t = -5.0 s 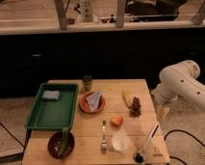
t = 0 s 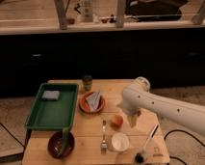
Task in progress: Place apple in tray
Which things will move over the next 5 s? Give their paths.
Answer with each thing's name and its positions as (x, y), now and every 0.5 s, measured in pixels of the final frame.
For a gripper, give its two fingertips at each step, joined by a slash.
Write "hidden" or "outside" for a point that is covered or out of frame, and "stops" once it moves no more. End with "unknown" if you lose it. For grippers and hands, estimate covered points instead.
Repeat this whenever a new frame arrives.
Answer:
robot's right gripper: (132, 127)/(118, 108) (132, 127)/(117, 110) (132, 127)/(117, 110) (132, 128)/(116, 112) (132, 128)/(116, 113) (132, 129)/(116, 114) (132, 129)/(115, 114) (132, 129)/(115, 115) (132, 129)/(115, 116) stops

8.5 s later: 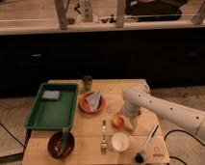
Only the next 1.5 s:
robot's right gripper: (134, 129)/(115, 117) (134, 129)/(116, 117) (134, 129)/(116, 118) (130, 129)/(111, 118)

